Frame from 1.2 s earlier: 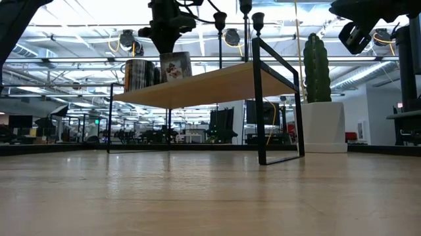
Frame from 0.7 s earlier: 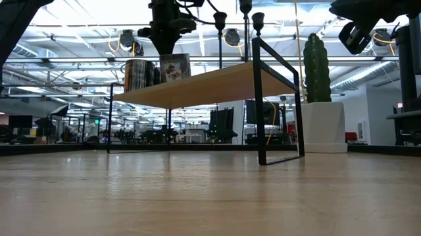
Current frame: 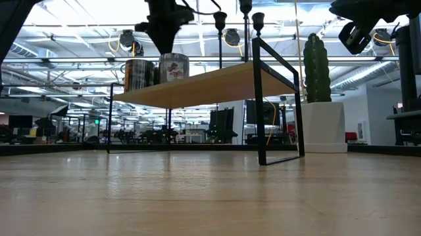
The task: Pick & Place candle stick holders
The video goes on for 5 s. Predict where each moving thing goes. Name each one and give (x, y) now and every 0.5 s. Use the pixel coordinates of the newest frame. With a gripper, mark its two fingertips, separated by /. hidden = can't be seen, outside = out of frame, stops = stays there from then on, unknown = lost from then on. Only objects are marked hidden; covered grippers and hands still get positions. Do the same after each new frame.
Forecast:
robot's left gripper: (162, 59)/(166, 59) (152, 18)/(154, 17) (125, 28)/(127, 23) (114, 52)/(114, 45) (119, 79)/(120, 74) (94, 72)/(94, 67) (98, 72)/(96, 67) stops
robot's right gripper: (333, 2)/(332, 4) (338, 1)/(337, 3) (356, 10)/(355, 12) (362, 16)/(361, 18) (352, 24)/(351, 26) (353, 23)/(352, 25) (350, 1)/(348, 3) (357, 8)/(355, 10) (387, 6)/(384, 8) (394, 2)/(391, 5) (394, 3)/(391, 5)

